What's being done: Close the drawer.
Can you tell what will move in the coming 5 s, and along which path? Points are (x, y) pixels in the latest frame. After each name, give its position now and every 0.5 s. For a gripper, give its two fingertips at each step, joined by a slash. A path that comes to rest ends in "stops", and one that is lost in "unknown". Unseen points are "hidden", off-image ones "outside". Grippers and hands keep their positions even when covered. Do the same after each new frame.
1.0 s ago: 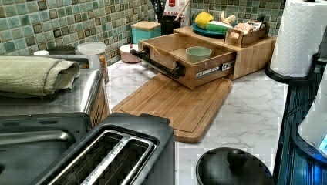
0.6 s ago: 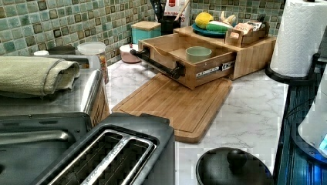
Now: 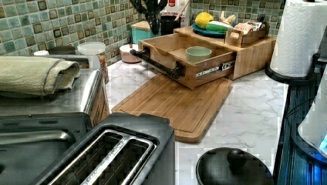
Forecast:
wooden drawer with black handle: (186, 59) (186, 59) (186, 59) (186, 59) (186, 59) (186, 59) (189, 58) (194, 57) (202, 55) (216, 50) (222, 49)
light green bowl: (198, 54) (198, 54) (198, 54) (198, 54) (198, 54) (198, 54) (200, 54) (205, 53) (212, 51) hidden hidden
black robot gripper: (154, 35)/(156, 34) (144, 57)/(147, 57) (138, 59)/(140, 59) (132, 62)/(135, 61) (131, 68)/(133, 67) (143, 74)/(145, 73) (152, 74)/(154, 73) (157, 70)/(160, 69) (167, 66)/(169, 65) (182, 62)/(185, 61) (189, 60)/(191, 59)

